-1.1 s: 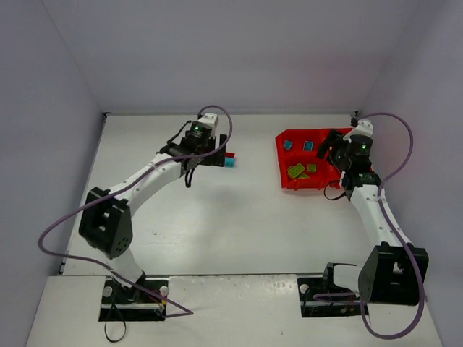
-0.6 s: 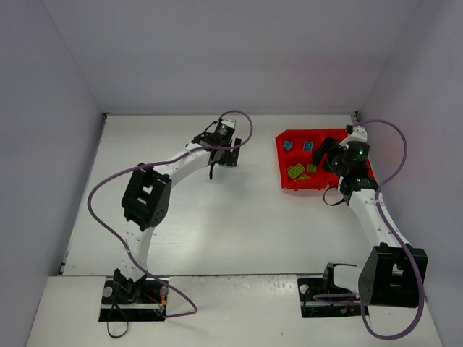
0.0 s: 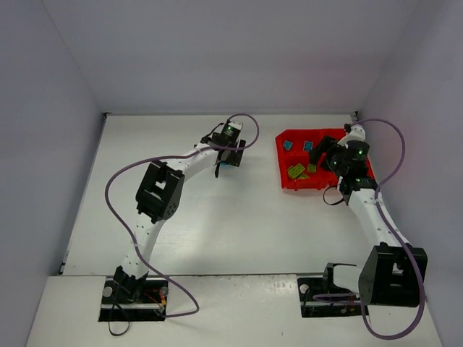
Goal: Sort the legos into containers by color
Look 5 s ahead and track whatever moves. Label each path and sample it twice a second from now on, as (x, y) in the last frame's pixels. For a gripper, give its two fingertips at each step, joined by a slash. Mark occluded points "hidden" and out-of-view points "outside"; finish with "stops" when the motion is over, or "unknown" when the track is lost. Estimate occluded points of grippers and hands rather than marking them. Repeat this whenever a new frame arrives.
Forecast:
light blue lego brick: (225, 163) hidden hidden (233, 172) hidden (248, 152) (279, 149) (294, 147) stops
robot's left gripper: (219, 158)/(235, 162) (216, 167)/(230, 171) (218, 165)/(231, 174) (228, 158)/(236, 174) (228, 158)/(236, 174) (212, 149)/(230, 165) (170, 153)/(194, 156) (162, 157)/(186, 158) (167, 159)/(190, 160) stops
robot's right gripper: (310, 152)/(327, 157) (300, 154)/(317, 158) (269, 155)/(282, 155) (234, 166)/(244, 163) (228, 170)/(232, 169) (259, 150)/(266, 150) (292, 134)/(306, 135) (263, 135)/(283, 130) (234, 148)/(246, 135) (223, 159)/(227, 150) (239, 154)/(244, 148)

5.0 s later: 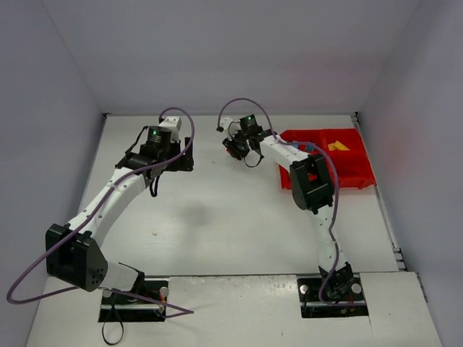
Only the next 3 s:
robot's left gripper: (170, 161)/(192, 162) (170, 161)/(193, 162) (169, 159)/(192, 160) (167, 159)/(190, 160) (154, 154)/(179, 153) (113, 162)/(142, 159) (124, 187)/(151, 184)
robot's right gripper: (233, 155)/(237, 149) (330, 126)/(340, 127) (347, 152)/(355, 156) (337, 147)/(358, 157) (343, 127)/(372, 136) (328, 160)/(359, 161) (329, 175)/(361, 177)

